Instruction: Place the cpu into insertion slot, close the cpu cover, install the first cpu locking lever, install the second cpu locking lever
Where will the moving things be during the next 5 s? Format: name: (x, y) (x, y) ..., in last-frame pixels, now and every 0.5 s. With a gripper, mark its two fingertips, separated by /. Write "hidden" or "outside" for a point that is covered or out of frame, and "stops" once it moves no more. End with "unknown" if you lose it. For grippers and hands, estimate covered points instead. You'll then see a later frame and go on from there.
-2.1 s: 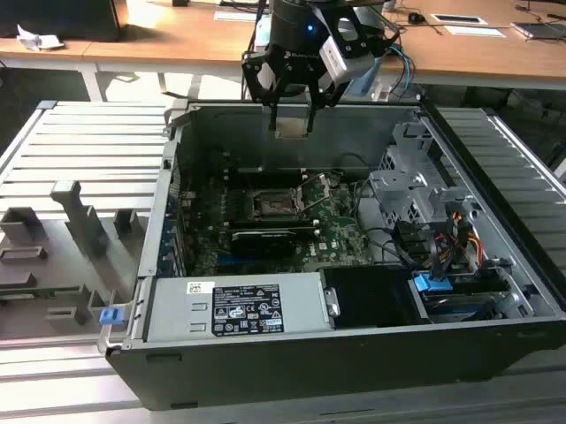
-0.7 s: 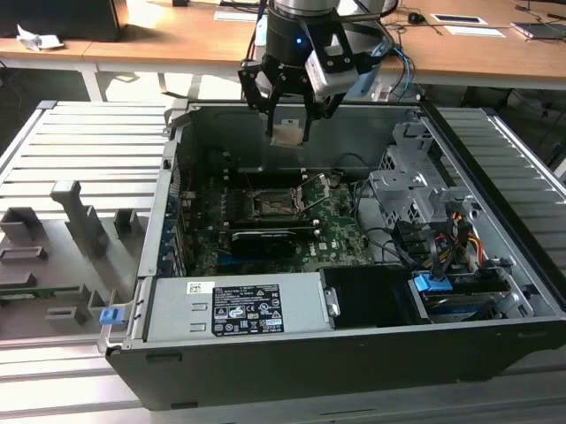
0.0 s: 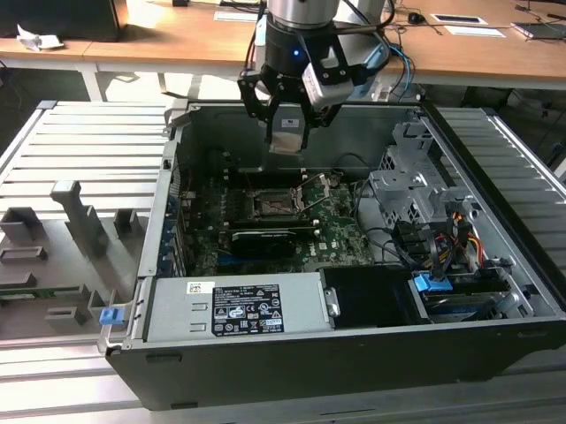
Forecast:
silver square CPU chip: (286, 143) (286, 145) (285, 146) (285, 147) (284, 147) (284, 148) (284, 149) (284, 151) (284, 153) (284, 157) (283, 159)
gripper: (301, 147)/(272, 143) (302, 149)/(272, 144) (302, 151)/(273, 145) (301, 151)/(272, 145) (301, 152)/(272, 146) (301, 153)/(272, 146) (301, 154)/(273, 147) (301, 156)/(274, 147) (302, 160)/(276, 149) (301, 164)/(276, 153) (301, 166)/(277, 154)

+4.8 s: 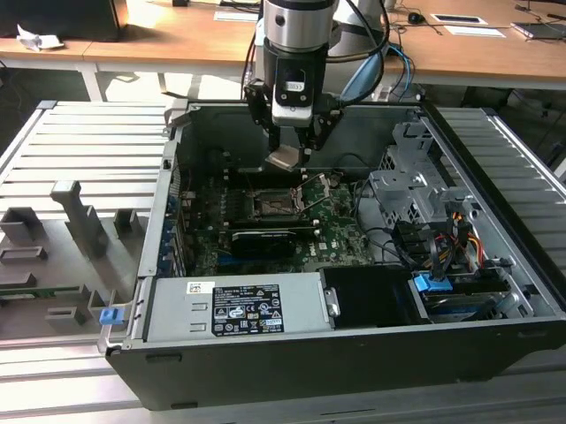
silver square CPU chip: (283, 158) (283, 160) (283, 164) (283, 165) (283, 167) (283, 169) (282, 172) (282, 174) (282, 176) stops
gripper: (301, 165)/(276, 154) (301, 168)/(278, 155) (300, 172)/(278, 159) (300, 173)/(278, 160) (300, 176)/(280, 161) (299, 178)/(281, 163) (299, 181)/(281, 165) (298, 183)/(282, 167) (298, 188)/(284, 170) (296, 191)/(286, 173) (295, 194)/(287, 176)

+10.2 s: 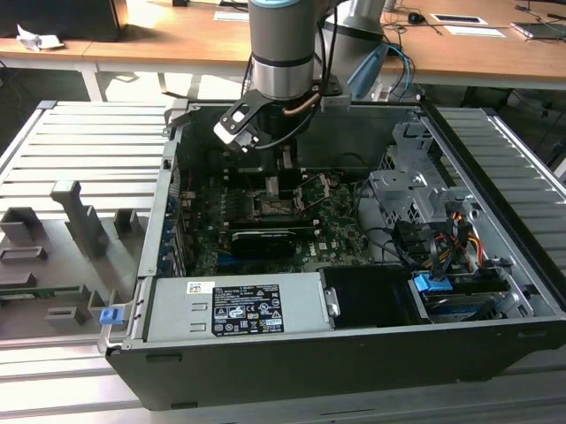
silver square CPU chip: (277, 186) (277, 189) (276, 190) (276, 191) (275, 192) (274, 196) (273, 199) stops
gripper: (286, 200)/(283, 181) (285, 201)/(283, 183) (285, 203)/(281, 185) (284, 203)/(281, 185) (284, 204)/(280, 186) (282, 207)/(279, 188) (280, 212)/(278, 194) stops

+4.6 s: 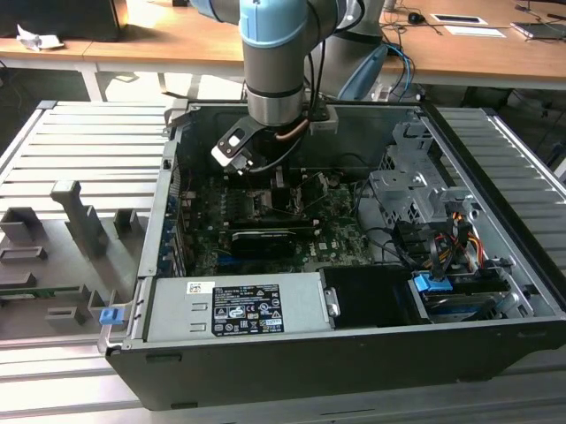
gripper: (279, 213)/(277, 195) (279, 214)/(277, 196) (279, 214)/(277, 196) (279, 214)/(277, 196) (279, 215)/(277, 197) (280, 215)/(277, 194) (280, 212)/(277, 191) (279, 207)/(278, 194) (279, 202)/(278, 199) stops

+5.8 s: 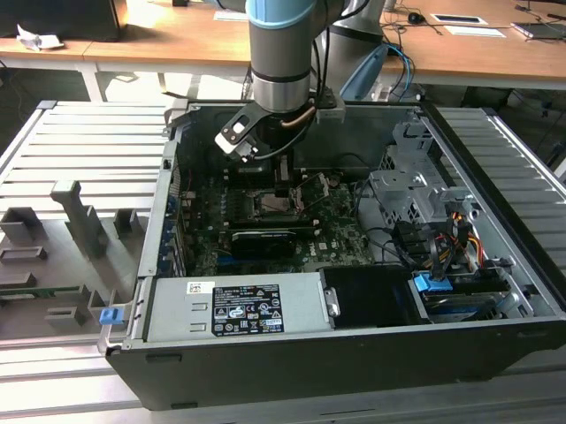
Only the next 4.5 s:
gripper: (282, 197)/(282, 197) (282, 195)/(282, 195) (282, 194)/(282, 194) (282, 194)/(282, 194) (282, 193)/(282, 193) (282, 192)/(282, 191) (282, 190)/(282, 190) (283, 190)/(283, 189) (284, 185)/(284, 185) (284, 181)/(284, 181)

